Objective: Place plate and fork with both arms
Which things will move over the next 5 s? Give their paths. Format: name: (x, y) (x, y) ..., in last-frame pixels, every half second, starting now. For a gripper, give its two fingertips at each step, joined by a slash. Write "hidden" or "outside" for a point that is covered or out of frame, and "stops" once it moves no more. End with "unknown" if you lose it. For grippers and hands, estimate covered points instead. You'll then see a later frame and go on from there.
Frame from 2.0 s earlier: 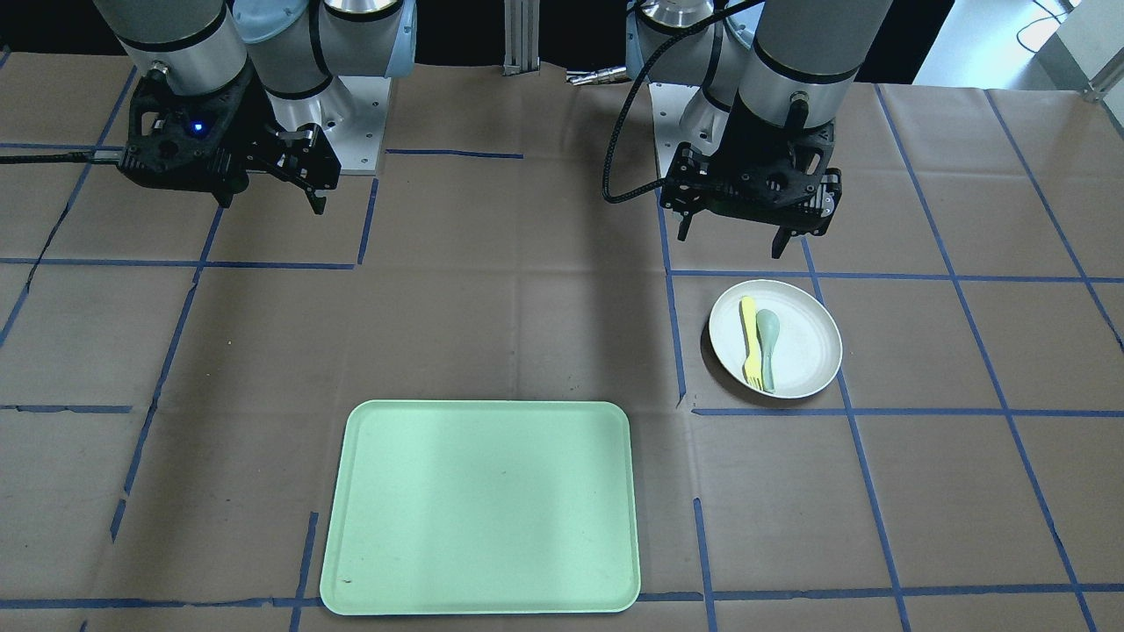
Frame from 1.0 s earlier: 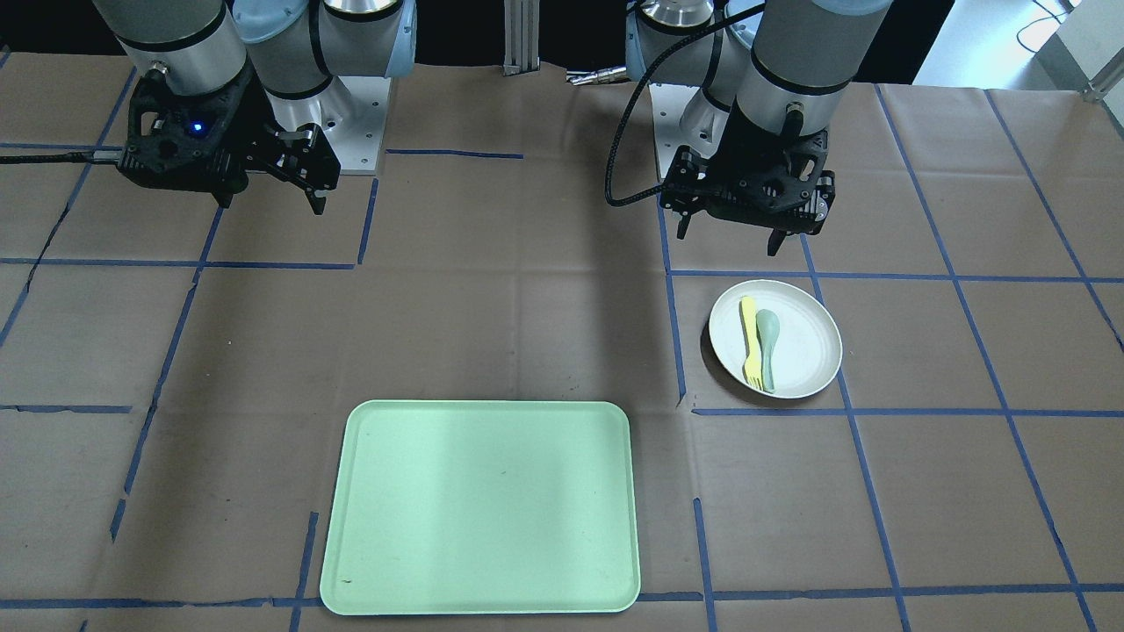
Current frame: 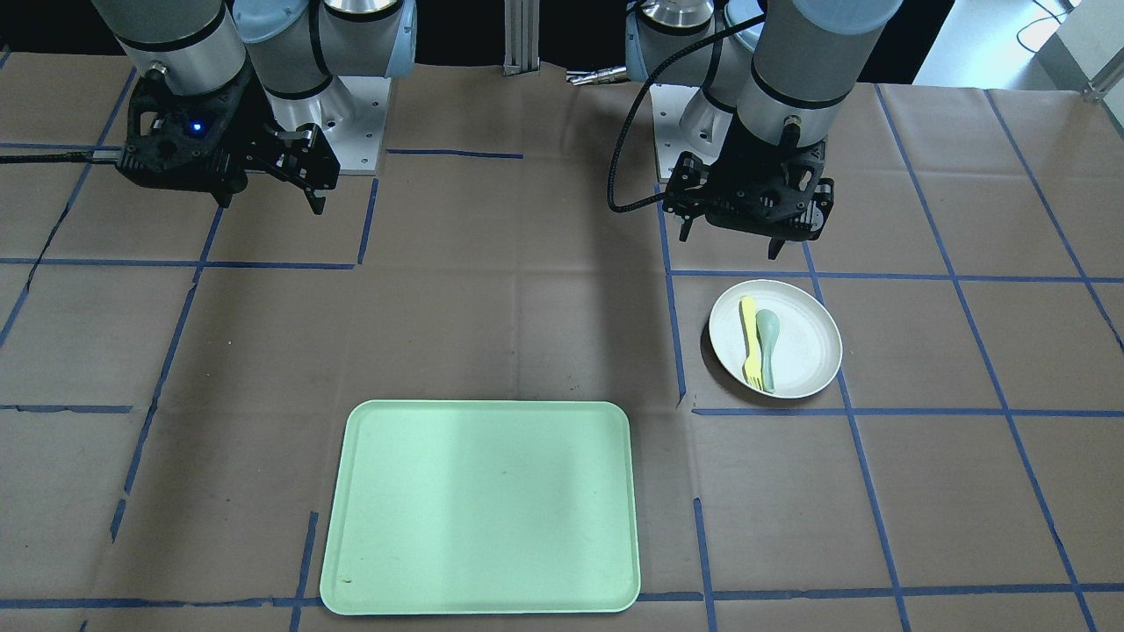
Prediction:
white round plate: (776, 339) (776, 339) (776, 339) (776, 339) (776, 339) (776, 339) (776, 339) (775, 338) (767, 335) (714, 354) (646, 388)
yellow plastic fork: (750, 342) (750, 342) (750, 342) (750, 342) (750, 342) (750, 342) (750, 342) (749, 342) (745, 339) (690, 360) (623, 397)
grey-green spoon: (767, 346) (767, 346) (767, 346) (767, 346) (767, 346) (767, 346) (767, 346) (767, 345) (762, 342) (709, 363) (642, 398)
robot's left gripper: (768, 252)/(689, 235) (804, 259)/(732, 241) (849, 278)/(784, 267) (864, 309)/(805, 300) (862, 324)/(813, 317) (859, 344)/(816, 332) (851, 344)/(818, 335) (831, 339)/(822, 337) (825, 338)/(823, 338) (801, 342)/(799, 341) (711, 373)/(709, 373)

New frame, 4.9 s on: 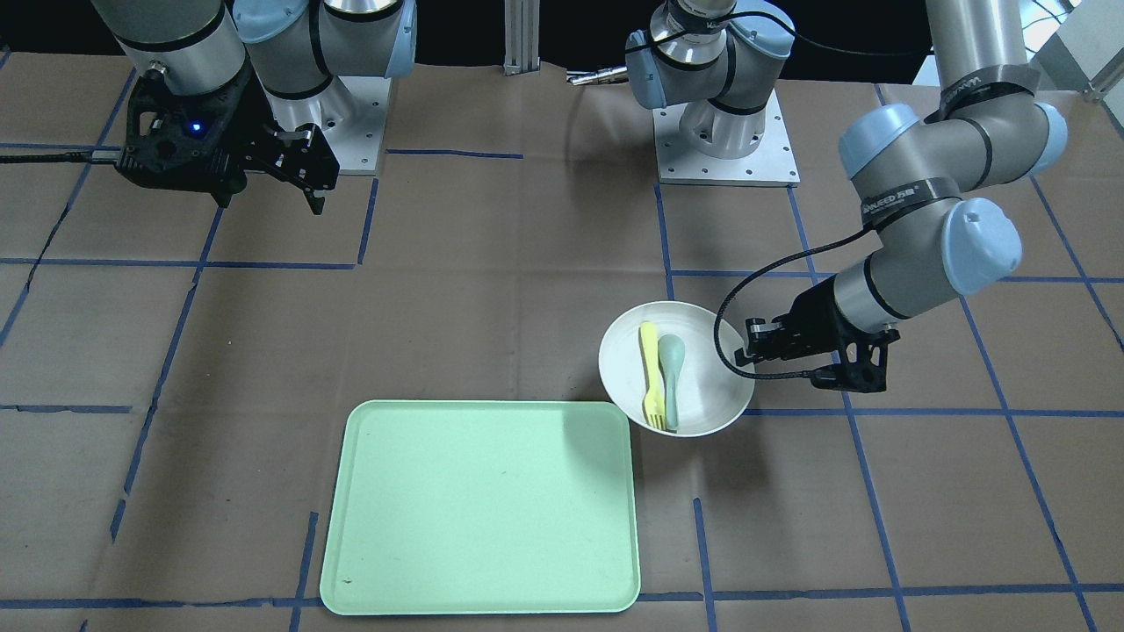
white round plate: (676, 367) (572, 439) (526, 478) (513, 492) (509, 498) stops
yellow plastic fork: (652, 376) (550, 449) (507, 489) (494, 503) (490, 508) stops
grey-green spoon: (671, 377) (571, 448) (528, 487) (515, 500) (512, 505) stops
robot's left gripper: (738, 361)/(736, 361) (640, 418)/(638, 418) (594, 454)/(591, 454) (579, 471)/(577, 471) (577, 475)/(569, 476) (607, 462)/(560, 470) (667, 374)/(597, 384) (745, 249)/(662, 249) (749, 210)/(668, 203) stops
robot's right gripper: (320, 209)/(235, 202) (320, 209)/(235, 202) (320, 209)/(235, 203) (320, 209)/(235, 203) (320, 209)/(235, 203) (320, 209)/(235, 203) (320, 209)/(236, 203) (323, 210)/(238, 203) (323, 214)/(237, 208) (355, 263)/(267, 257) (463, 358)/(376, 357)

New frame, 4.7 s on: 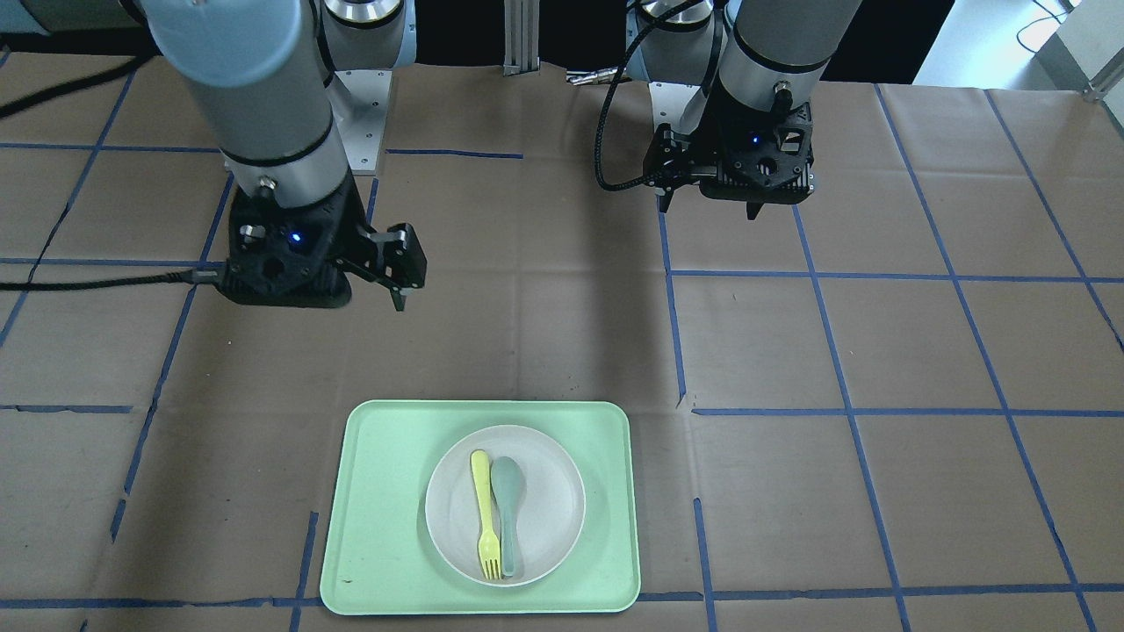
yellow plastic fork: (485, 514) (485, 514) (485, 514) (485, 514) (485, 514) (485, 514) (482, 515) (478, 517) (474, 518) (464, 505) (447, 498)
robot's right gripper: (401, 303)/(312, 299) (489, 392)/(405, 389) (505, 463)/(427, 460) (504, 501)/(441, 499) (494, 507)/(453, 506) (495, 505)/(457, 504) (496, 504)/(458, 503) (492, 505)/(461, 505) (478, 507)/(471, 507) (477, 503)/(471, 503) (448, 476)/(441, 476)

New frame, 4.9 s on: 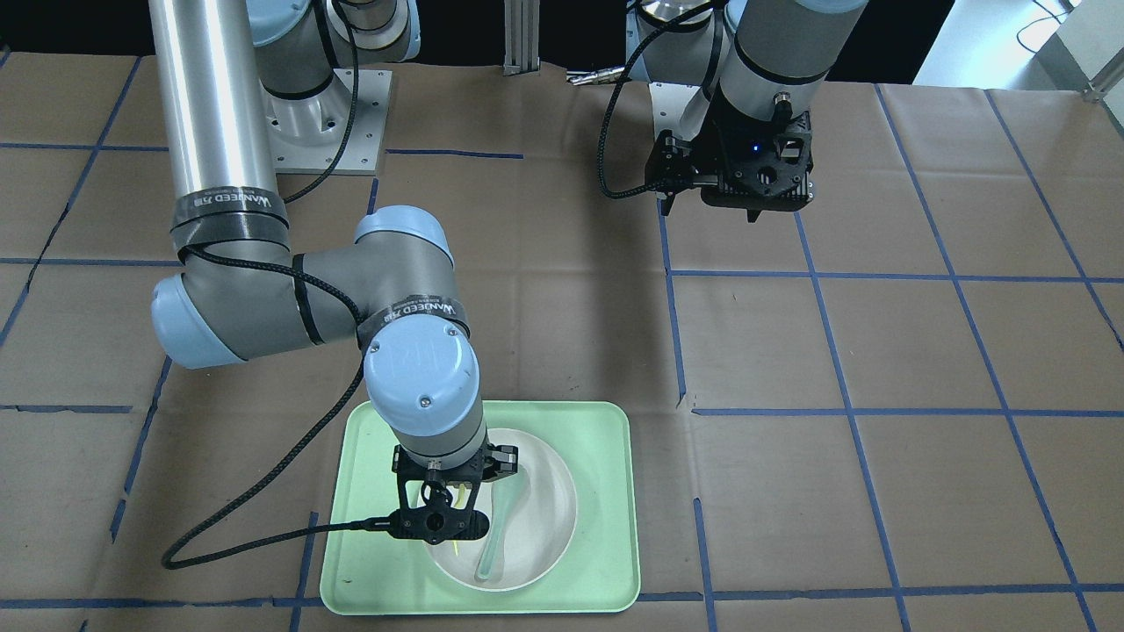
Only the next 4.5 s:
yellow plastic fork: (457, 495) (421, 504) (386, 514) (375, 518) stops
robot's right gripper: (468, 480)/(461, 480) (385, 477)/(378, 476) (382, 508)/(375, 508) (388, 511)/(380, 511) (399, 512)/(364, 512) (401, 497)/(327, 497) (356, 406)/(270, 409) (321, 304)/(233, 306) (313, 233)/(226, 232) (318, 209)/(230, 208)

